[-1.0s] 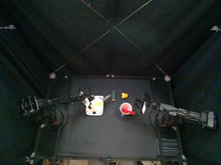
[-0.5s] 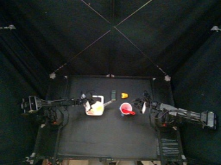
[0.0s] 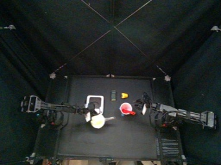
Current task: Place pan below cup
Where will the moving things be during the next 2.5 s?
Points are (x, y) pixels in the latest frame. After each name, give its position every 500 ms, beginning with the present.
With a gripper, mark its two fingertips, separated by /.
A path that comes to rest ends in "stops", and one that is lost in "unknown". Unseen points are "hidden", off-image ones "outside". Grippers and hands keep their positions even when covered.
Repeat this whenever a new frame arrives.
pan with yellow food: (99, 121) (108, 124) (114, 129) (119, 133) stops
left gripper: (94, 120)/(92, 121) (103, 123)/(100, 124) (109, 127)/(107, 128) (115, 131)/(113, 132) stops

